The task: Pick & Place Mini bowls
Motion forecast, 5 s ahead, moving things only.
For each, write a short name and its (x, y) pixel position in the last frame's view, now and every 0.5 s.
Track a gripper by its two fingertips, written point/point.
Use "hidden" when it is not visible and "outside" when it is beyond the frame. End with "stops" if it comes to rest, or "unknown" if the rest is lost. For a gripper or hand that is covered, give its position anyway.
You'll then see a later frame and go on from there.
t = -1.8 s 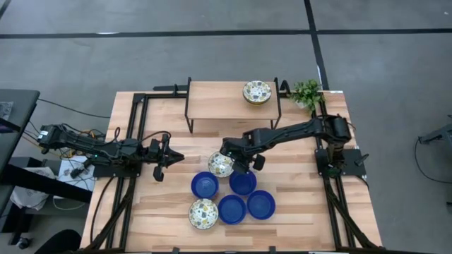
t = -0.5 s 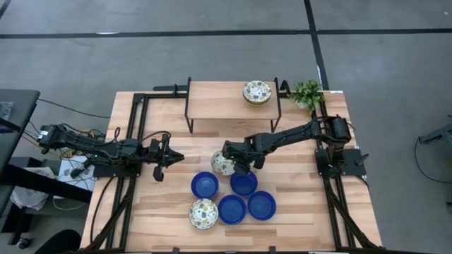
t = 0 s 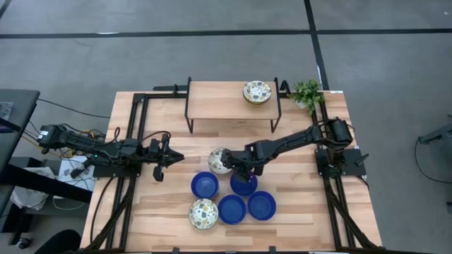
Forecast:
patterned mini bowl: (221, 160) (220, 160) (220, 160) (221, 160) (220, 159) (220, 154) (214, 156) (212, 166) (218, 145) (224, 125) (236, 101)
robot's right gripper: (235, 165)/(232, 164) (234, 162)/(231, 161) (233, 164)/(230, 163) (235, 164)/(232, 163) (232, 161)/(231, 161) (232, 158)/(231, 158) (227, 162)/(227, 162) (225, 169)/(225, 169) (224, 179)/(224, 179) (228, 151)/(228, 151) (247, 112)/(247, 112)

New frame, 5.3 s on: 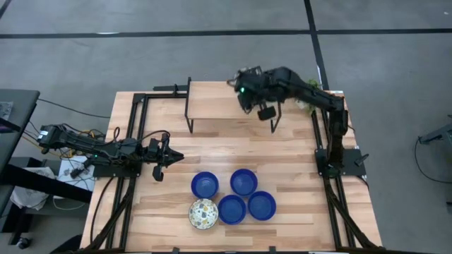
patterned mini bowl: (251, 86) (261, 75) (259, 84) (258, 88) stops
robot's right gripper: (254, 93)/(254, 93) (262, 85)/(262, 85) (263, 95)/(263, 95) (259, 100)/(259, 100) (259, 99)/(259, 99) (260, 99)/(259, 98) (259, 101)/(259, 98) (259, 98)/(259, 94) (258, 102)/(257, 97) (267, 117)/(266, 113) (276, 127)/(276, 123)

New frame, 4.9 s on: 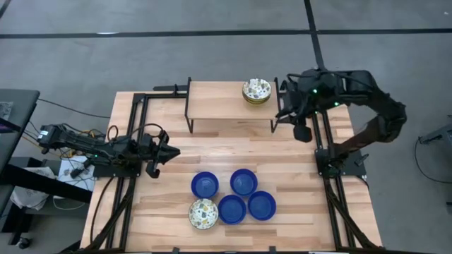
robot's left gripper: (181, 151)/(180, 153) (199, 156)/(198, 158) (222, 174)/(222, 176) (229, 180)/(229, 181) (219, 208)/(219, 209) (213, 219)/(214, 220) (218, 212)/(218, 213) (220, 209)/(221, 211) (223, 205)/(226, 210) (227, 201)/(230, 207) (224, 210)/(227, 218)
robot's right gripper: (276, 122)/(276, 118) (278, 135)/(277, 131) (280, 136)/(279, 133) (290, 140)/(289, 137) (300, 140)/(299, 136) stops

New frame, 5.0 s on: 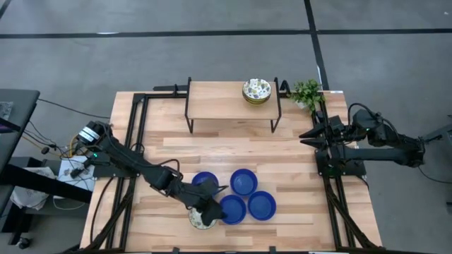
robot's left gripper: (224, 210)/(227, 218) (208, 214)/(214, 221) (206, 207)/(213, 213) (224, 208)/(231, 213) (211, 226)/(219, 233) (203, 222)/(211, 230) (204, 222)/(208, 233) (202, 222)/(205, 233) (203, 221)/(207, 232) stops

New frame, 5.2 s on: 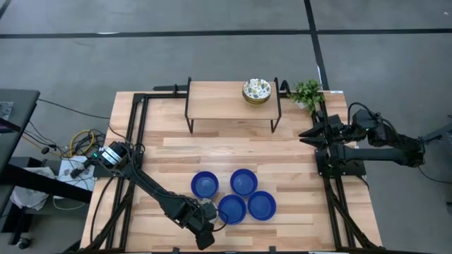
patterned mini bowl: (204, 213) (204, 212) (202, 213) (200, 213) (207, 210) (226, 188) (236, 160) (233, 154) (227, 157) (221, 159) (218, 160)
robot's left gripper: (205, 224)/(209, 235) (207, 226)/(208, 232) (206, 232)/(206, 232) (200, 229)/(200, 229) (207, 231)/(207, 231) (229, 193)/(229, 193) (238, 169)/(238, 169) (232, 169)/(232, 169) (223, 175)/(223, 175) (217, 177)/(217, 178) (217, 174)/(217, 174)
robot's right gripper: (299, 140)/(298, 136) (299, 140)/(298, 136) (299, 140)/(298, 136) (299, 140)/(298, 136) (297, 140)/(296, 136) (285, 137)/(284, 133) (272, 138)/(271, 134) (267, 140)/(265, 136) (253, 153)/(249, 148) (239, 161)/(233, 156) (235, 165)/(229, 161)

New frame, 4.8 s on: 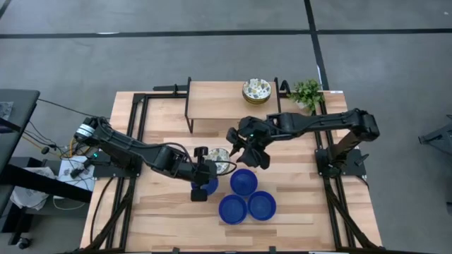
patterned mini bowl: (218, 161) (219, 159) (221, 159) (221, 158) (218, 156) (218, 156) (218, 155) (220, 154) (220, 151) (220, 144) (222, 131)
robot's left gripper: (217, 175)/(217, 175) (218, 173)/(218, 174) (220, 172)/(220, 173) (219, 172)/(219, 172) (218, 169)/(218, 170) (218, 170)/(218, 170) (218, 169)/(218, 170) (221, 168)/(221, 170) (223, 167)/(223, 172) (219, 158)/(220, 167) (211, 157)/(212, 164)
robot's right gripper: (236, 162)/(230, 158) (232, 166)/(226, 162) (230, 166)/(225, 163) (229, 165)/(225, 162) (231, 164)/(226, 160) (227, 161)/(225, 160) (227, 161)/(226, 160) (227, 160)/(227, 160) (228, 160)/(228, 159) (230, 154)/(230, 154) (232, 142)/(232, 142)

